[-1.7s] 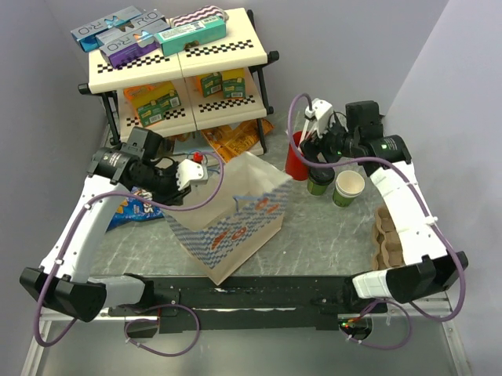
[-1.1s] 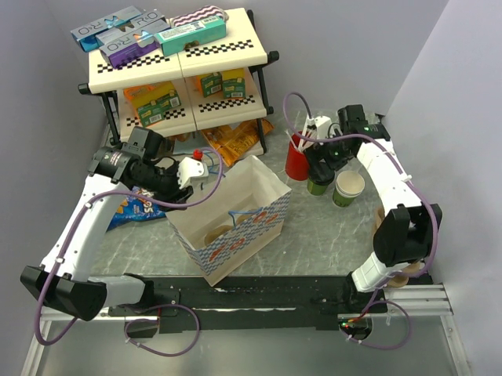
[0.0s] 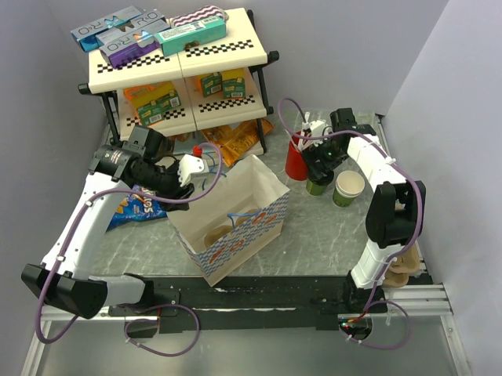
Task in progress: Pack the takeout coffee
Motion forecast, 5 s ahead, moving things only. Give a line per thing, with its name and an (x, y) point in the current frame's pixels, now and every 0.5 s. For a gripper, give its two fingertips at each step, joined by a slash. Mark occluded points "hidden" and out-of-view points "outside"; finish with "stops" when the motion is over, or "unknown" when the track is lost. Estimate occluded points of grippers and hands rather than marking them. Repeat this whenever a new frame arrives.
green coffee cup with black lid: (319, 180) (319, 180) (318, 182) (318, 183) (318, 183) (318, 183) (320, 183) (324, 185) (302, 168) (268, 172) (251, 203)
robot's left gripper: (186, 196)/(189, 208) (186, 196)/(189, 208) (188, 197)/(190, 208) (188, 199)/(190, 210) (188, 200)/(190, 211) (188, 200)/(191, 211) (188, 201)/(190, 212) (189, 201)/(190, 211) (192, 200)/(192, 203) (198, 198)/(198, 198) (198, 202)/(198, 202)
robot's right gripper: (311, 178)/(329, 165) (312, 178)/(329, 164) (312, 180)/(328, 167) (311, 182)/(328, 168) (313, 181)/(329, 167) (311, 181)/(326, 166) (313, 181)/(325, 167) (318, 184)/(331, 170) (311, 154)/(325, 132) (279, 180)/(283, 146) (265, 221)/(258, 189)

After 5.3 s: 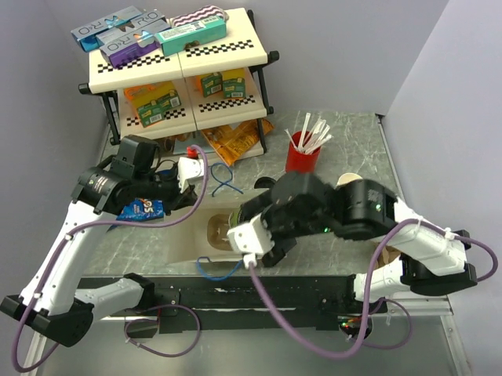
patterned paper bag: (231, 226) (234, 222) (234, 228) (237, 227) (239, 228) (242, 224) (245, 222) (247, 221) stops
green coffee cup with black lid: (246, 217) (246, 216) (240, 230) hidden hidden hidden hidden hidden hidden hidden hidden
brown two-cup cardboard carrier: (242, 228) (245, 219) (251, 219) (252, 219) (253, 219) (254, 218) (256, 216) stops
robot's left gripper: (200, 202)/(200, 202) (202, 196)/(202, 196) (203, 205)/(203, 205) (209, 206)/(209, 206) (208, 209)/(208, 209) (210, 207)/(210, 207) stops
robot's right gripper: (261, 236)/(249, 206) (258, 236)/(244, 208) (260, 246)/(245, 222) (251, 243)/(238, 218) (258, 248)/(246, 223) (243, 244)/(232, 220) (242, 238)/(232, 215) (243, 235)/(233, 212) stops

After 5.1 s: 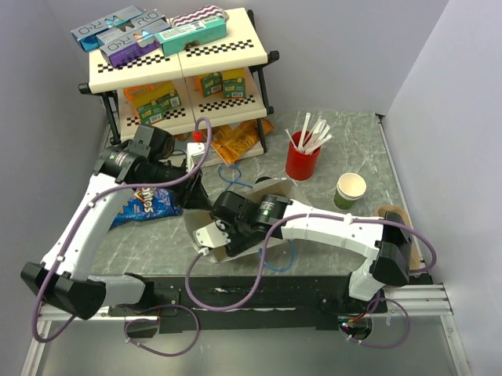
patterned paper bag: (248, 218) (256, 205) (253, 202) (251, 201) (251, 199) (250, 200) (250, 203) (252, 207) stops
brown two-cup cardboard carrier: (257, 214) hidden (248, 216) (247, 215) (247, 215) (248, 215) (250, 216) (255, 218) stops
robot's left gripper: (211, 204)/(212, 207) (207, 188)/(214, 207) (202, 180)/(211, 196) (200, 179)/(209, 197) (197, 178)/(206, 198) (195, 180)/(205, 201) (193, 183)/(204, 205) (192, 179)/(203, 202) (191, 174)/(204, 197) (191, 166)/(205, 189) (188, 155)/(203, 179)
robot's right gripper: (245, 233)/(235, 210) (249, 227)/(240, 205) (247, 224)/(238, 202) (246, 222)/(238, 201) (248, 225)/(239, 199) (249, 222)/(241, 195) (253, 220)/(245, 192) (253, 213)/(246, 183) (258, 207)/(253, 176) (261, 200)/(258, 166) (274, 201)/(272, 167)

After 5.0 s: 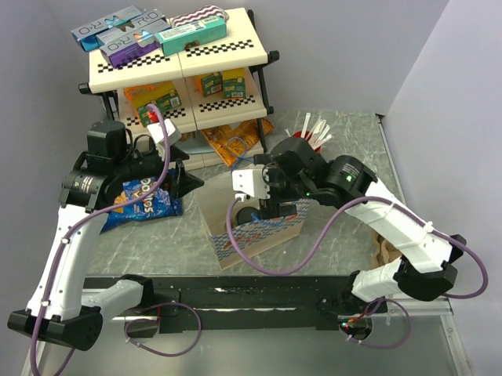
white wrapped straw: (303, 136) (303, 136) (303, 136) (303, 136) (303, 136) (303, 136) (303, 136) (303, 136) (303, 136) (304, 135) (303, 126)
robot's left gripper: (188, 157)/(203, 181) (188, 152)/(203, 177) (190, 153)/(205, 175) (191, 150)/(206, 172) (195, 146)/(209, 170) (185, 120)/(204, 145) (182, 116)/(203, 138) (180, 107)/(203, 129) (182, 105)/(204, 126) (182, 107)/(204, 128) (184, 110)/(205, 131)
robot's right gripper: (273, 201)/(271, 168) (273, 200)/(272, 165) (271, 190)/(275, 155) (289, 132)/(314, 103) (313, 134)/(341, 117) (328, 120)/(348, 109) (306, 131)/(318, 124) (298, 126)/(309, 122) (297, 126)/(307, 123) (300, 122)/(300, 122) (307, 96)/(307, 96)

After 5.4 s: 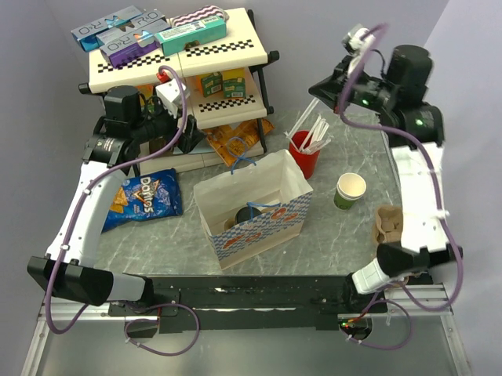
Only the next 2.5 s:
white wrapped straw: (303, 118) (286, 161) (282, 181) (281, 186) stops
robot's right gripper: (309, 88)/(309, 88) (286, 136)/(286, 136) (278, 153)/(279, 150) (276, 161)/(281, 141) (277, 149)/(289, 120) (292, 113)/(317, 92)

